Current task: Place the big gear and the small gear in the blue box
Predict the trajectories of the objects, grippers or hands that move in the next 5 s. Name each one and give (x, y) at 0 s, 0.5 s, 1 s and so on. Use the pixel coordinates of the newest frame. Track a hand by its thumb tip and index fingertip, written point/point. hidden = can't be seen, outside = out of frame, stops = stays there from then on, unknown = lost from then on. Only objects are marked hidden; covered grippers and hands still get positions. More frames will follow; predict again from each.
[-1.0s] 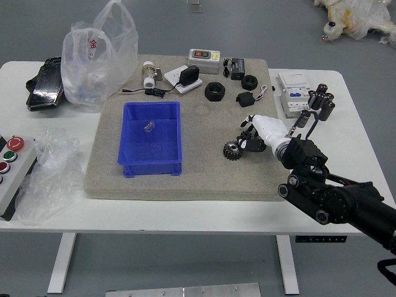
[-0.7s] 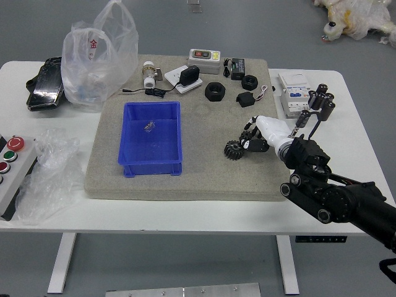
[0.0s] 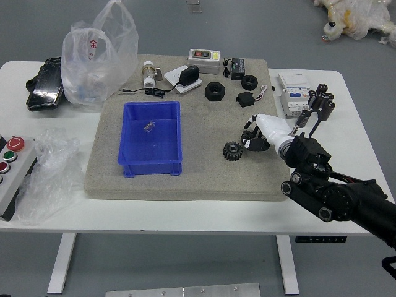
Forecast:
small black gear: (246, 135) (246, 136) (246, 137) (229, 124) (185, 121) (156, 130) (150, 129) stops
white and black robot hand: (243, 140)/(244, 128) (242, 141)/(243, 129) (242, 142)/(244, 132) (225, 130)/(226, 119) (183, 129)/(181, 116) (170, 135)/(169, 118) (199, 127)/(201, 100) (223, 139)/(232, 111) (226, 156)/(234, 128) (225, 160)/(231, 135) (227, 155)/(230, 136)

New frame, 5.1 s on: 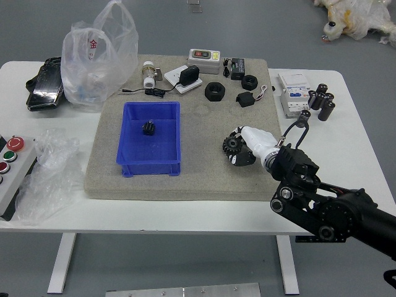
big black gear: (232, 145) (198, 113) (153, 125) (152, 138) (141, 152) (144, 155) stops
white and black robot hand: (228, 154)/(230, 136) (196, 126)/(194, 103) (156, 139)/(148, 113) (158, 148)/(150, 121) (159, 141)/(154, 110) (178, 112)/(180, 79) (234, 90)/(238, 73) (291, 89)/(293, 75) (316, 92)/(314, 66) (325, 94)/(322, 69) (327, 95)/(324, 69)

